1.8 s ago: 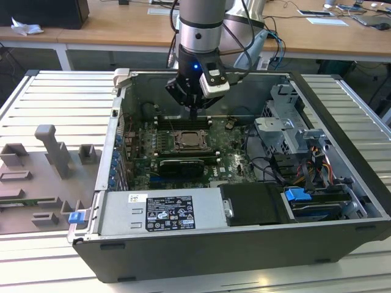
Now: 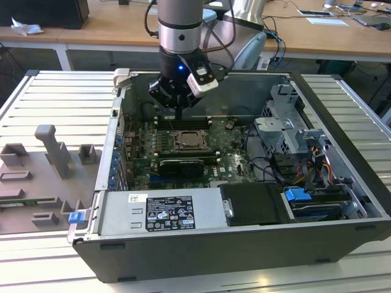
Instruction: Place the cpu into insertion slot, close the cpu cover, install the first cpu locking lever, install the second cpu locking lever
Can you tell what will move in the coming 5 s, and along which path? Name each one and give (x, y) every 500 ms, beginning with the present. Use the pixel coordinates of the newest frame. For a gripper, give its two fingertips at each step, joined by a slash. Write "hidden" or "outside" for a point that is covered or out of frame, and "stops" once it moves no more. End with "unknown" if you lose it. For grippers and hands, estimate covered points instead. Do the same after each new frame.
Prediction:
first metal cpu locking lever: (172, 125) (172, 125) (172, 125) (172, 125) (172, 125) (172, 125) (175, 124) (181, 124) (186, 125) stops
gripper: (178, 120)/(178, 120) (168, 120)/(167, 120) (163, 119)/(163, 119) (161, 118)/(161, 118) (161, 116)/(161, 116) (162, 116)/(162, 116) (171, 116)/(171, 116) (181, 117)/(181, 117) (184, 117)/(184, 117) (185, 119)/(184, 119) (185, 120)/(185, 120)

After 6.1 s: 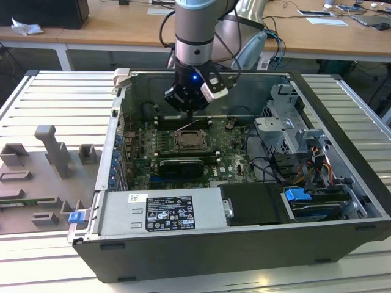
gripper: (189, 122)/(189, 122) (192, 122)/(191, 122) (194, 123)/(193, 123) (195, 126)/(195, 126) (195, 127)/(195, 127) stops

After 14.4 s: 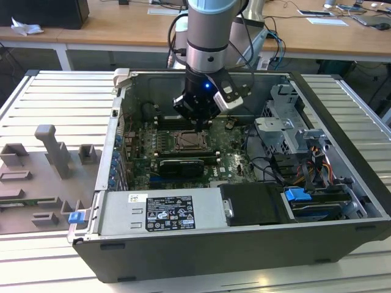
gripper: (199, 131)/(198, 131) (199, 130)/(199, 130) (199, 133)/(199, 133) (198, 136)/(198, 136) (197, 142)/(197, 142) (192, 142)/(192, 142) (192, 143)/(192, 143) (192, 143)/(192, 143) (186, 145)/(186, 145) (184, 148)/(184, 148) (182, 148)/(182, 148)

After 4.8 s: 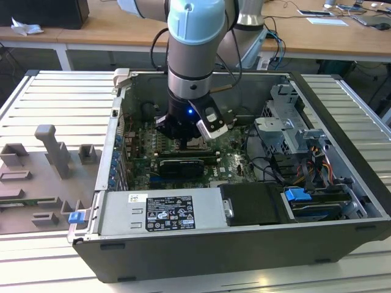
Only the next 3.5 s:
gripper: (183, 148)/(183, 148) (182, 149)/(181, 149) (180, 150)/(179, 150) (178, 148)/(178, 148) (175, 150)/(175, 150) stops

